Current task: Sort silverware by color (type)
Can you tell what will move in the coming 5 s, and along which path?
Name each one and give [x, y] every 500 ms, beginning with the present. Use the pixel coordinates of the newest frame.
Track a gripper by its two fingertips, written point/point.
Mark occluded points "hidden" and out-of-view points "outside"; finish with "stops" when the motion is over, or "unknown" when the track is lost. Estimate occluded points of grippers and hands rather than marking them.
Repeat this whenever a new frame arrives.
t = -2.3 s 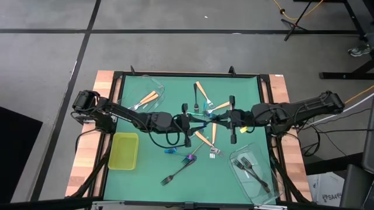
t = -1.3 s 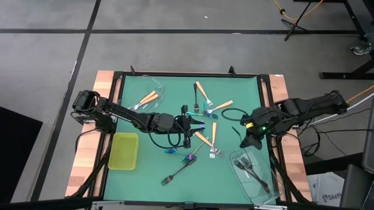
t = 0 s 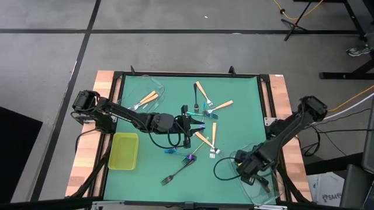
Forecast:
robot's right gripper: [250, 170]/[250, 170] [249, 168]/[249, 168] [248, 168]/[248, 168] [247, 168]/[247, 168] [246, 169]/[248, 166] [249, 171]/[250, 168] [251, 172]/[252, 168] [252, 168]/[253, 165] [243, 152]/[244, 149] [234, 121]/[235, 117] [227, 106]/[228, 103]

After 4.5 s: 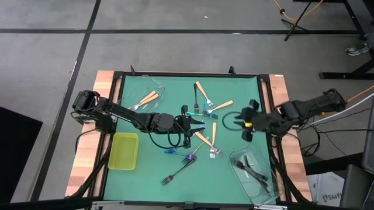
wooden-handled fork: [220, 107] [220, 107] [220, 107] [220, 107] [220, 107] [221, 107] [221, 107] [222, 108] [216, 108] [211, 107] [204, 107]
robot's left gripper: [205, 124]/[205, 128] [204, 124]/[205, 127] [204, 124]/[204, 128] [204, 124]/[204, 128] [204, 124]/[204, 128] [204, 124]/[204, 128] [204, 124]/[204, 128] [204, 122]/[204, 126] [201, 123]/[202, 127] [193, 105]/[194, 109] [188, 107]/[189, 109]
robot's right gripper: [234, 121]/[235, 117] [227, 106]/[228, 103] [222, 106]/[222, 103] [219, 109]/[219, 106] [219, 109]/[219, 106] [219, 108]/[219, 108] [220, 109]/[220, 109] [220, 112]/[220, 111] [219, 113]/[219, 112] [210, 110]/[210, 109] [197, 113]/[197, 112]

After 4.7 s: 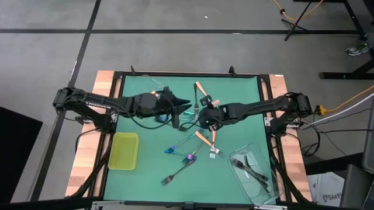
wooden-handled fork: [209, 107] [201, 107] [193, 108] [188, 108] [186, 108] [186, 109] [186, 108] [186, 108] [182, 103] [167, 91] [153, 96]
robot's left gripper: [190, 102]/[191, 105] [186, 110]/[187, 112] [183, 112]/[184, 114] [183, 115]/[184, 117] [181, 117]/[182, 119] [181, 118]/[182, 119] [181, 118]/[181, 118] [182, 117]/[182, 117] [180, 110]/[180, 110] [167, 96]/[167, 96] [145, 91]/[145, 91]
robot's right gripper: [204, 110]/[204, 110] [194, 113]/[194, 113] [188, 112]/[188, 112] [185, 112]/[185, 112] [184, 114]/[184, 114] [183, 114]/[182, 114] [183, 114]/[182, 114] [183, 116]/[181, 113] [184, 115]/[183, 111] [186, 113]/[185, 109] [187, 109]/[186, 105]

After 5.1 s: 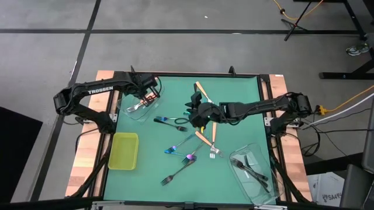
wooden-handled fork: [150, 97] [149, 101] [148, 103] [149, 104] [150, 108] [150, 110] stops
robot's left gripper: [142, 92]/[142, 92] [140, 100]/[140, 100] [141, 104]/[141, 104] [140, 103]/[141, 104] [140, 103]/[141, 104] [142, 103]/[142, 104] [144, 99]/[145, 100] [151, 99]/[152, 100] [158, 104]/[159, 105] [161, 104]/[162, 106] [162, 104]/[162, 105]
robot's right gripper: [187, 108]/[186, 104] [187, 108]/[186, 103] [187, 108]/[186, 103] [187, 108]/[186, 103] [187, 108]/[186, 103] [192, 111]/[191, 106] [197, 115]/[196, 109] [202, 114]/[201, 108] [206, 116]/[206, 111] stops

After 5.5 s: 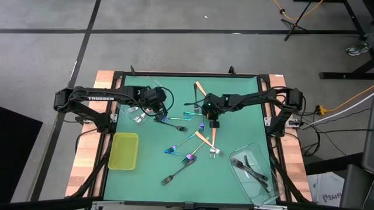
iridescent fork: [199, 115] [199, 115] [199, 114] [198, 113] [196, 112] [191, 115] [188, 119] [187, 120] [187, 120] [187, 120] [185, 123]
robot's left gripper: [162, 104]/[163, 105] [162, 104]/[163, 105] [164, 103]/[165, 104] [167, 103]/[167, 104] [172, 106]/[172, 107] [173, 113]/[174, 115] [176, 118]/[177, 122] [177, 124]/[177, 129] [173, 124]/[174, 129] stops
robot's right gripper: [206, 116]/[206, 114] [206, 116]/[206, 114] [206, 115]/[206, 115] [205, 114]/[205, 114] [201, 114]/[201, 114] [194, 116]/[194, 116] [192, 126]/[192, 126] stops

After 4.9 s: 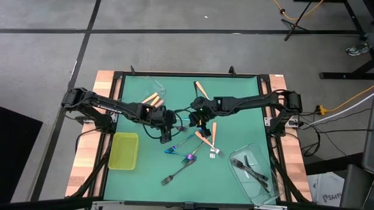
iridescent fork: [187, 121] [175, 131] [159, 143] [126, 151] [114, 153] [117, 145] hidden hidden hidden hidden hidden
yellow plastic container: [123, 151] [123, 151] [123, 151] [123, 151] [123, 151] [123, 151] [124, 150] [126, 146] stops
robot's left gripper: [173, 127]/[173, 127] [171, 131]/[171, 131] [147, 142]/[147, 142] [113, 150]/[113, 150] [104, 151]/[104, 151] [111, 146]/[111, 146] [114, 141]/[115, 141] [116, 142]/[116, 142] [117, 149]/[118, 149] [116, 153]/[116, 153] [117, 154]/[118, 154]

